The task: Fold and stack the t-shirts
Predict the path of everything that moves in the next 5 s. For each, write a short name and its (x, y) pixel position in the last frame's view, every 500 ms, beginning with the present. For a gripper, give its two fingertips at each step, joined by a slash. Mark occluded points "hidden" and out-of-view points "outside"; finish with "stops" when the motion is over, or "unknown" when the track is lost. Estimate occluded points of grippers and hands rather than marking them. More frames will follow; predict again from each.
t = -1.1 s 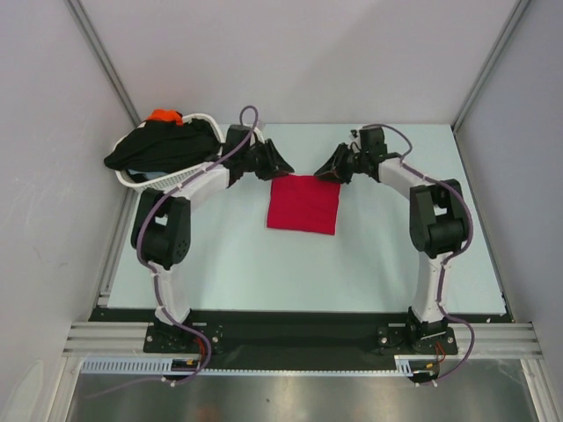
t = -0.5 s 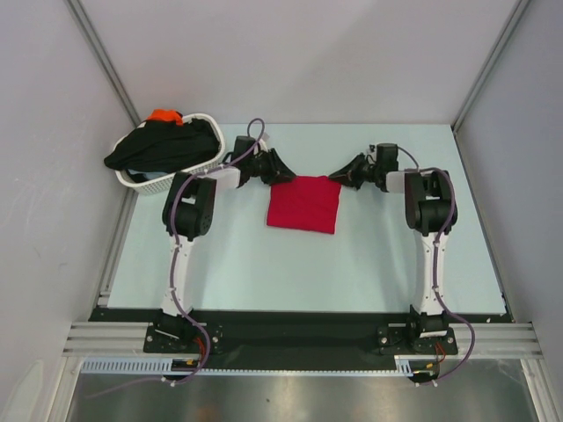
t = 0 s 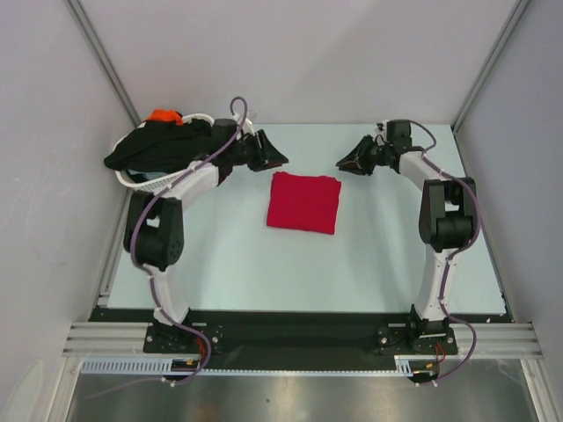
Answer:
folded red t-shirt: (304, 204) (304, 204) (304, 204) (304, 204) (304, 204) (304, 204) (304, 204) (304, 204) (305, 204) (315, 203) (359, 214)
robot's left gripper: (283, 165)/(288, 162) (281, 217)/(285, 215) (287, 207)/(293, 205) (278, 231)/(285, 229) (284, 224)/(302, 233) (305, 241)/(317, 259) (286, 219)/(308, 234) (246, 217)/(268, 225) (247, 215)/(268, 223) (240, 221)/(259, 227) (240, 232)/(254, 234)
robot's right gripper: (336, 166)/(339, 169) (313, 225)/(313, 226) (315, 207)/(316, 208) (341, 236)/(342, 238) (356, 227)/(364, 234) (360, 215)/(371, 223) (334, 188)/(351, 198) (330, 180)/(344, 185) (324, 186)/(333, 189) (343, 190)/(343, 190) (396, 218)/(396, 218)

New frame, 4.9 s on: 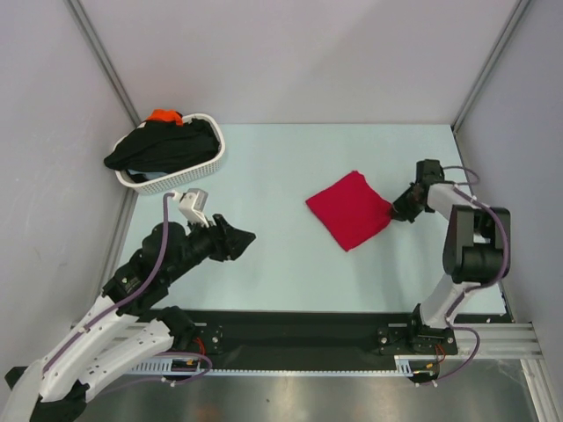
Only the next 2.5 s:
folded red t-shirt: (350, 210) (419, 237) (436, 251) (444, 259) (449, 266) (450, 269)
robot's left gripper: (240, 231)/(254, 233) (249, 241)/(261, 246) (255, 244)/(268, 251) stops
robot's right gripper: (390, 216)/(391, 216) (463, 249)/(464, 250) (481, 270)/(481, 271) (485, 277)/(485, 278) (490, 278)/(492, 281) (464, 205)/(489, 231)

